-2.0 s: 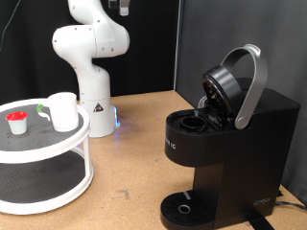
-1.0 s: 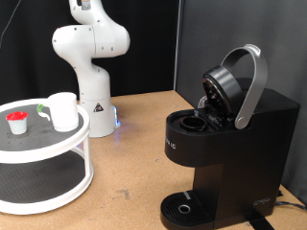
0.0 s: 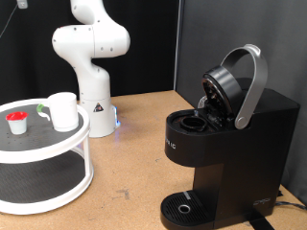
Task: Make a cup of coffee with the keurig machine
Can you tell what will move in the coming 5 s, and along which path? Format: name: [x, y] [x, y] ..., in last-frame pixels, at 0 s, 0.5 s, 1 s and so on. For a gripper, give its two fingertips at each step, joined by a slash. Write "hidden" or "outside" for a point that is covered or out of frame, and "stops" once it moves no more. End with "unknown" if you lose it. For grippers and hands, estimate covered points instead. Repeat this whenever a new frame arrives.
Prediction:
white robot gripper: [23, 8]/[26, 2] [19, 12]/[21, 7] [15, 33]/[17, 25] [7, 59]/[9, 50] [3, 70]/[6, 60] [2, 96]/[5, 84] [10, 112]/[12, 100] [15, 119]/[17, 107] [19, 124]/[20, 111] [19, 124]/[20, 115] [17, 117]/[18, 110]

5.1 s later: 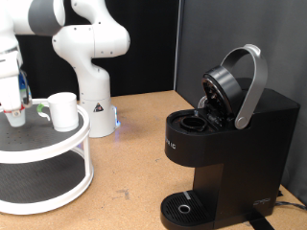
white coffee pod with red foil top: [15, 115] [26, 105] [37, 95] [53, 83] [78, 74] [98, 67] [117, 63] [139, 62] [161, 60] [172, 69] [177, 83]
white robot gripper: [16, 115]/[17, 109] [27, 104]/[27, 98] [37, 93]/[37, 87] [52, 80]/[52, 75] [77, 70]/[75, 65] [96, 64]/[93, 59] [116, 60]/[112, 56] [139, 58]/[134, 54] [162, 56]/[156, 53] [174, 65]/[168, 61] [179, 80]/[173, 76]

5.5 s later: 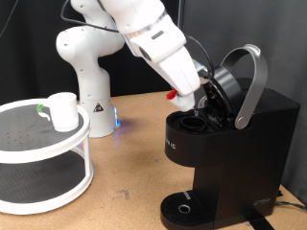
white coffee pod with red foil top: [181, 98] [184, 105] [186, 110] [188, 114] [191, 117] [194, 118] stops
white robot gripper: [184, 95]/[177, 91] [187, 102]/[180, 97] [190, 108]/[183, 103] [191, 112]/[184, 106] [196, 117]/[185, 108] [203, 112]/[188, 102] [207, 103]/[190, 93] [197, 103]/[181, 94] [192, 115]/[177, 104] [190, 119]/[175, 108] [192, 119]/[177, 108]

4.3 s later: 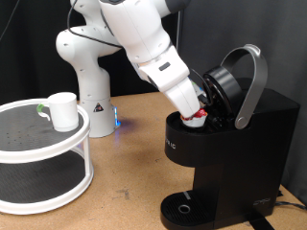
white robot gripper: [190, 118]/[175, 108] [190, 120]/[176, 109] [195, 118]/[179, 107] [198, 116]/[182, 105] [202, 114]/[185, 104] [204, 113]/[188, 103] [204, 116]/[188, 105] [203, 118]/[186, 107] [203, 118]/[186, 108] [190, 110]/[175, 100] [174, 86]/[161, 78]

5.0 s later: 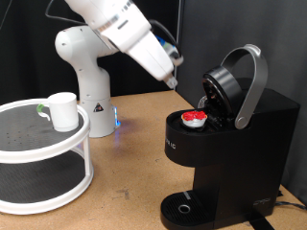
black Keurig lid with silver handle: [233, 87] [233, 87] [233, 87] [233, 87] [233, 87] [233, 87] [233, 87] [230, 87] [227, 88] [223, 90] [214, 96]
white robot gripper: [174, 86]/[161, 78] [173, 64]/[159, 57] [203, 36]/[181, 31] [241, 18]/[214, 15] [264, 22]/[237, 19] [282, 31]/[259, 28] [293, 39]/[273, 35] [276, 42]/[257, 38] [258, 44]/[241, 41] [237, 50]/[222, 47] [210, 61]/[197, 56]

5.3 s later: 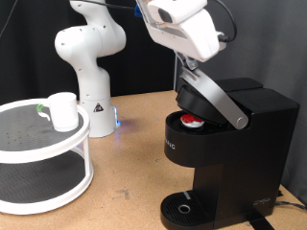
black Keurig lid with silver handle: [209, 99] [206, 107] [205, 114] stops
white robot gripper: [194, 68]/[183, 62] [177, 88]/[167, 82] [171, 117]/[162, 110] [171, 120]/[162, 113] [172, 119]/[162, 111] [169, 102]/[160, 96] [166, 85]/[156, 79] [147, 75]/[139, 69] [123, 66]/[117, 61] [99, 57]/[94, 52] [85, 51]/[81, 47]

